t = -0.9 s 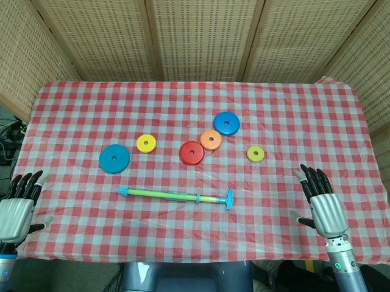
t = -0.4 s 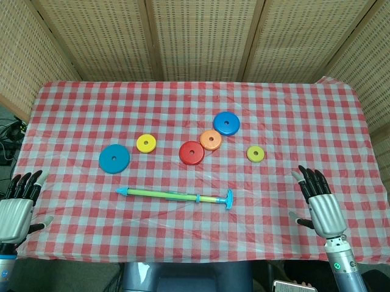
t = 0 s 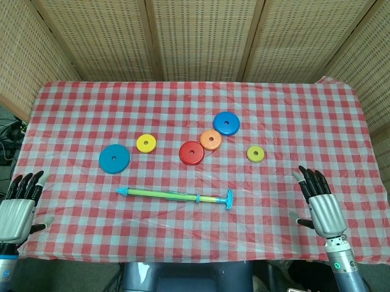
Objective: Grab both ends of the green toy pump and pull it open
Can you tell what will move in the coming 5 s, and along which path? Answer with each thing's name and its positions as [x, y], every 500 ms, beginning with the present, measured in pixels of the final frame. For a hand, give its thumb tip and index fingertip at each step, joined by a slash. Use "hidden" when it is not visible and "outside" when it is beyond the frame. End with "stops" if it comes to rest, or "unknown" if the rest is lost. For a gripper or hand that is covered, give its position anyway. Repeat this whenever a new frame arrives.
green toy pump: [176, 196] [176, 196] [176, 196] [176, 196] [176, 196] [176, 196] [180, 197] [178, 192] [181, 182] [186, 163] [189, 159]
left robot hand: [53, 218]/[49, 173] [51, 215]/[45, 170] [49, 212]/[43, 169] [48, 211]/[41, 167] [48, 211]/[40, 166] [48, 211]/[40, 166] [48, 212]/[40, 167] [49, 211]/[41, 166] [56, 199]/[50, 154] [77, 186]/[76, 143] [100, 173]/[101, 145]
right robot hand: [289, 213]/[292, 172] [271, 206]/[269, 162] [232, 200]/[222, 164] [214, 199]/[211, 184] [214, 202]/[212, 190] [218, 204]/[216, 194] [224, 204]/[222, 196] [223, 198]/[222, 190] [225, 178]/[223, 171] [230, 162]/[229, 155] [234, 159]/[233, 152]

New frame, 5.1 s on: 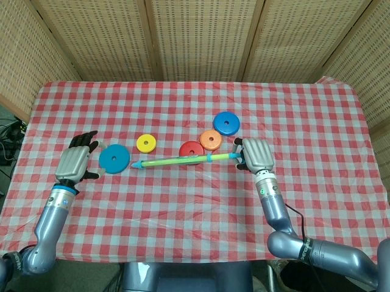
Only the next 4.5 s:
green toy pump: [189, 159] [189, 158] [189, 158] [190, 159] [191, 160] [193, 160] [192, 158] [193, 157] [196, 157] [199, 158]
left robot hand: [104, 170]/[106, 147] [129, 162]/[132, 144] [135, 167]/[136, 153] [139, 166]/[141, 154] [144, 166]/[145, 156] [144, 168]/[144, 158] [131, 169]/[131, 159] [116, 170]/[116, 160] stops
right robot hand: [235, 159]/[233, 152] [235, 159]/[235, 152] [236, 159]/[235, 152] [237, 160]/[236, 153] [238, 162]/[238, 155] [241, 160]/[241, 153] [251, 156]/[253, 149] [267, 153]/[269, 146] [278, 153]/[280, 146] [282, 154]/[283, 147]

